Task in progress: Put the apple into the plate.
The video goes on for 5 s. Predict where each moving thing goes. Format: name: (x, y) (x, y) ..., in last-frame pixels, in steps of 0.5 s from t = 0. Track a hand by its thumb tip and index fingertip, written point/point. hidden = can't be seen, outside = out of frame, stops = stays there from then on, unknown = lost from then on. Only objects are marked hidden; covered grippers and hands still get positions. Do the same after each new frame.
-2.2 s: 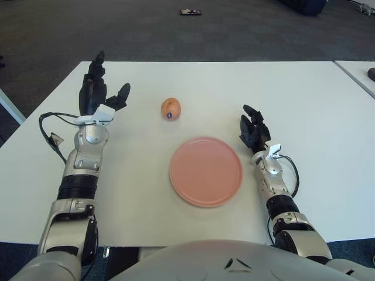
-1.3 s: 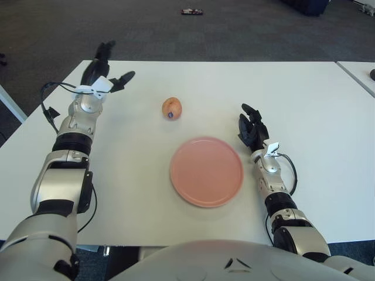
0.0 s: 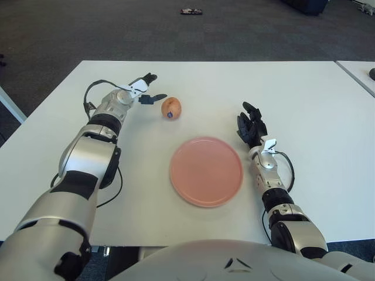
left robot hand: (166, 95)/(156, 76) (171, 94)/(161, 75) (176, 94)/(167, 74) (182, 94)/(173, 74) (181, 100)/(174, 78) (174, 109)/(172, 86) (168, 118)/(170, 93) (164, 120)/(169, 95) (163, 120)/(169, 95) (164, 121)/(170, 95) (174, 118)/(173, 93)
right robot hand: (241, 113)/(244, 102) (243, 113)/(246, 102) (244, 113)/(247, 102) (245, 113)/(249, 102) (246, 113)/(250, 103) (247, 113)/(252, 103) (248, 114)/(253, 103) stops

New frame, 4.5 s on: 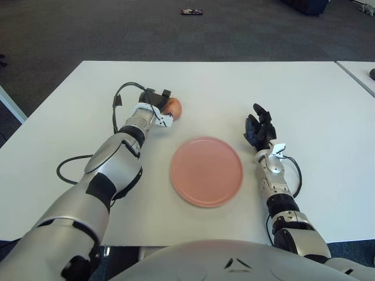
left robot hand: (164, 121)/(170, 95) (174, 118)/(173, 93) (185, 115)/(176, 91) (185, 116)/(177, 92) (186, 117)/(178, 93) (185, 119)/(177, 94) (180, 122)/(174, 96) (178, 124)/(174, 97) (179, 125)/(174, 98) (181, 123)/(175, 98) (183, 121)/(176, 96)
right robot hand: (250, 115)/(254, 104) (251, 115)/(255, 104) (251, 115)/(255, 104) (252, 115)/(257, 104) (254, 115)/(258, 105) (254, 116)/(260, 105) (255, 116)/(261, 106) (256, 117)/(262, 107) stops

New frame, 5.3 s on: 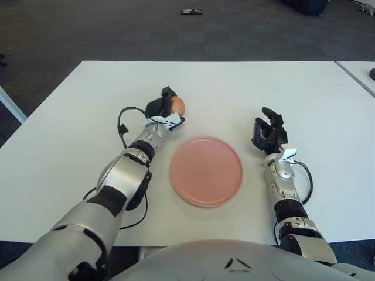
red apple: (175, 107) (176, 97) (178, 89) (190, 85) (198, 98) (197, 122) (195, 146) (194, 157) (192, 161) (193, 158) (194, 155)
left robot hand: (184, 119)/(176, 95) (186, 109)/(178, 84) (187, 102)/(179, 75) (198, 100)/(195, 70) (201, 115)/(206, 83) (195, 139)/(209, 109) (189, 163)/(211, 136) (185, 175)/(211, 150) (182, 178)/(209, 155) (183, 175)/(210, 153) (185, 172)/(211, 149)

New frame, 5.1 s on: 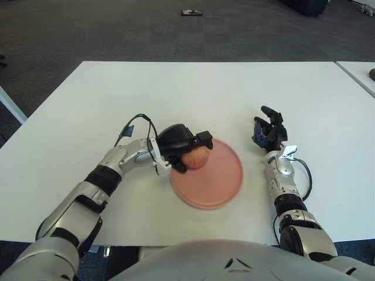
red apple: (195, 155) (196, 153) (199, 156) (207, 157) (217, 153) (210, 152) (203, 151) (202, 148) (210, 147) (212, 152) (208, 155)
left robot hand: (185, 171)/(211, 148) (188, 170)/(213, 146) (189, 173)/(215, 144) (191, 166)/(221, 133) (191, 160)/(219, 124) (187, 144)/(208, 105) (184, 129)/(197, 87) (168, 112)/(168, 71) (152, 100)/(143, 66) (148, 104)/(138, 76) (151, 113)/(143, 92)

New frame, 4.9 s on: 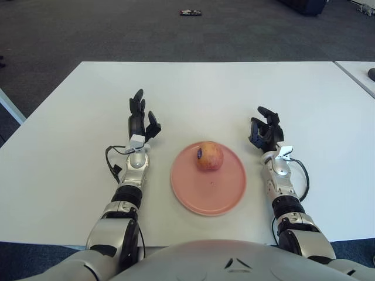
red apple: (209, 156) (203, 150) (201, 149) (209, 150) (211, 152) (209, 154) (209, 151) (207, 149) (202, 148) (207, 148) (207, 150)
left robot hand: (150, 111)/(142, 90) (153, 120)/(147, 100) (156, 125)/(151, 107) (155, 125)/(149, 107) (154, 126)/(146, 108) stops

